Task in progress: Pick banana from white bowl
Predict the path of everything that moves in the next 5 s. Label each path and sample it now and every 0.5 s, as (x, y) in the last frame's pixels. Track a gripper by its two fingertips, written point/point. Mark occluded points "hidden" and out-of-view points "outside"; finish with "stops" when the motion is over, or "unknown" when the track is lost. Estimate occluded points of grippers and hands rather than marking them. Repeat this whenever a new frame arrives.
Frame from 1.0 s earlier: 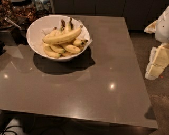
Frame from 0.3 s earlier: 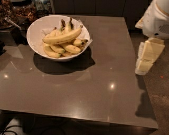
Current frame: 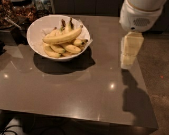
robot gripper: (125, 67)/(120, 22) (110, 59)/(106, 17) (104, 55)/(101, 15) (91, 50)/(88, 12) (82, 46)/(77, 12) (76, 44)/(70, 14) (71, 41)/(65, 19) (69, 42)/(64, 28) (69, 43)/(65, 33) (69, 43)/(66, 33) (70, 43)/(67, 33)

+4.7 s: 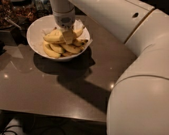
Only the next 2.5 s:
yellow banana: (64, 37) (66, 37) (67, 36) (70, 40) (74, 43) (76, 46)
robot gripper: (69, 43)/(66, 33) (70, 43)/(68, 33) (71, 44)/(69, 33) (74, 48)/(72, 37) (77, 52)/(76, 41) (79, 55)/(78, 44)

